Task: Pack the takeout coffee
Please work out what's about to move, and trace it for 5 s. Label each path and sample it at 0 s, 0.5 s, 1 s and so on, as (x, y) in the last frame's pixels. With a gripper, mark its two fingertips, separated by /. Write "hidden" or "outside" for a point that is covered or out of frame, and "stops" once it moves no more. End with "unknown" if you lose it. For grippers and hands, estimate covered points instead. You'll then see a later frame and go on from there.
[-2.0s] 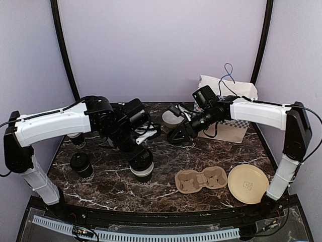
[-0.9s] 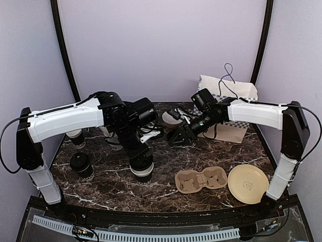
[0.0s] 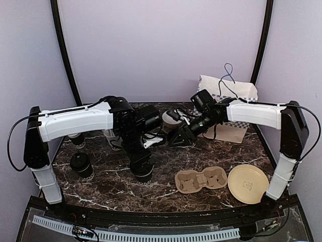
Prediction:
robot's left gripper: (136, 155)/(148, 172) (131, 143)/(144, 161) (126, 155)/(137, 157) (128, 157)/(139, 156) (132, 162)/(140, 162) (133, 163)/(140, 163) (134, 163)/(141, 163) (134, 163)/(141, 163) (126, 160)/(140, 160) (124, 158)/(136, 159) (127, 156)/(136, 157)
robot's right gripper: (169, 145)/(172, 141) (168, 147)/(172, 144) (159, 161)/(162, 161) (154, 163)/(157, 164) (152, 163)/(154, 164) (152, 163)/(154, 165) (152, 163)/(154, 165) (153, 164)/(153, 165) (151, 162)/(155, 162) (150, 169)/(154, 169) (148, 169)/(152, 170)

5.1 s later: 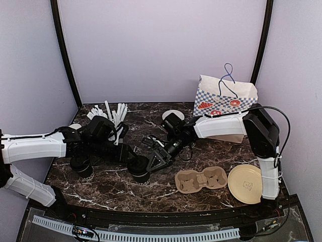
black paper coffee cup: (139, 171) (137, 169) (134, 170) (134, 170) (134, 170) stops
black plastic cup lid: (138, 164) (136, 162) (133, 163) stops
robot's left gripper: (128, 157)/(136, 158) (127, 160)/(132, 160) (119, 163)/(130, 162) (119, 155)/(128, 155) (115, 158)/(122, 157) (117, 160)/(123, 159) (111, 157)/(119, 156) (114, 163)/(121, 161) (117, 164)/(121, 163) (118, 166)/(121, 165) (107, 151)/(116, 149)
robot's right gripper: (148, 171)/(152, 171) (147, 167)/(152, 167) (151, 151)/(156, 151) (149, 162)/(152, 163) (144, 163)/(147, 165) (143, 164)/(146, 166) (142, 164)/(146, 166) (142, 163)/(146, 166) (142, 163)/(146, 165) (141, 160)/(145, 160) (146, 153)/(150, 151)

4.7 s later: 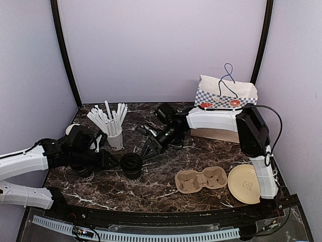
black paper coffee cup: (132, 168) (131, 169) (131, 169) (131, 169) (130, 169) (113, 162) (105, 160) stops
black plastic cup lid: (131, 161) (130, 162) (130, 162) (130, 162) (129, 163) (111, 156) (103, 153) stops
robot's left gripper: (114, 165)/(119, 164) (105, 139)/(117, 140) (124, 147)/(135, 162) (126, 152)/(135, 168) (127, 156)/(135, 169) (109, 145)/(120, 155) (93, 147)/(107, 153) (93, 150)/(110, 156) (95, 125)/(113, 129) (107, 115)/(119, 119) (111, 116)/(122, 120)
robot's right gripper: (141, 159)/(145, 158) (156, 139)/(159, 135) (190, 148)/(190, 139) (193, 150)/(193, 140) (193, 151)/(193, 142) (192, 151)/(192, 142) (205, 114)/(209, 107) (225, 87)/(231, 82) (233, 82)/(239, 76) (241, 97)/(245, 86) (235, 106)/(237, 99)

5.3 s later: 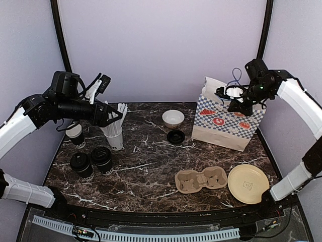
blue checkered paper bag: (227, 116) (212, 118) (179, 123) (165, 136) (158, 134) (163, 137) (166, 136) stops
robot's left gripper: (112, 111)/(122, 116) (108, 94)/(118, 100) (95, 84)/(106, 88) (86, 84)/(98, 88) (85, 85)/(97, 89) (89, 87)/(102, 92) (103, 83)/(116, 89) (99, 90)/(112, 97) (96, 90)/(110, 96) stops
robot's right gripper: (229, 110)/(229, 109) (223, 96)/(223, 95) (187, 111)/(186, 110) (164, 130)/(163, 129) (158, 128)/(157, 127) (173, 152)/(167, 141) (192, 117)/(188, 101) (223, 157)/(222, 151) (209, 185)/(206, 176) (205, 185)/(203, 176) (206, 187)/(204, 178)

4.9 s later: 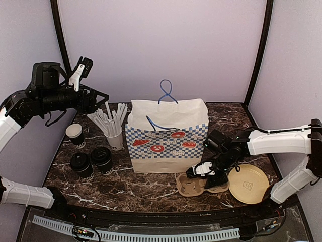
blue checkered paper bag: (167, 136) (167, 136) (168, 136) (171, 136) (174, 137) (177, 141) (180, 144) (182, 147) (183, 152) (185, 155) (185, 155)
brown cardboard cup carrier: (202, 183) (205, 179) (213, 167) (227, 150) (235, 130) (224, 119) (210, 108) (197, 98) (188, 119) (182, 141) (182, 157)
robot's left gripper: (95, 92)/(108, 97) (99, 87)/(112, 94) (135, 77)/(144, 88) (146, 93)/(153, 103) (151, 99)/(156, 106) (160, 115)/(165, 119) (162, 117)/(162, 117) (166, 117)/(166, 117) (165, 119)/(167, 123) (128, 88)/(137, 101) (108, 97)/(119, 108)
robot's right gripper: (206, 188)/(204, 178) (207, 184)/(205, 178) (217, 173)/(216, 166) (232, 146)/(231, 139) (238, 130)/(238, 124) (244, 124)/(245, 117) (249, 101)/(250, 93) (206, 100)/(204, 90) (186, 125)/(182, 114) (186, 142)/(183, 134) (185, 159)/(183, 152)

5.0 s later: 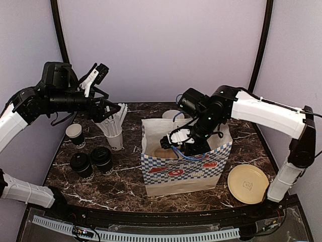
black paper coffee cup: (103, 162) (103, 162) (103, 162) (103, 162) (103, 162) (103, 162) (103, 162) (103, 163) (107, 162) (115, 156) (119, 150)
black plastic cup lid: (101, 155) (101, 155) (101, 155) (101, 155) (101, 155) (101, 155) (101, 155) (101, 156) (104, 155) (111, 150) (112, 143)
robot's left gripper: (108, 97)/(119, 108) (99, 94)/(111, 106) (90, 126)/(105, 136) (102, 139)/(115, 149) (98, 142)/(108, 155) (96, 148)/(104, 161) (96, 148)/(104, 160) (97, 149)/(105, 161) (98, 150)/(106, 162) (109, 142)/(115, 155) (107, 135)/(113, 149)
robot's right gripper: (185, 159)/(183, 152) (184, 171)/(183, 164) (185, 172)/(182, 159) (191, 148)/(186, 133) (197, 142)/(192, 126) (197, 142)/(192, 126) (197, 141)/(192, 125) (199, 124)/(195, 107) (202, 114)/(199, 97) (198, 114)/(196, 97) (185, 119)/(185, 110)

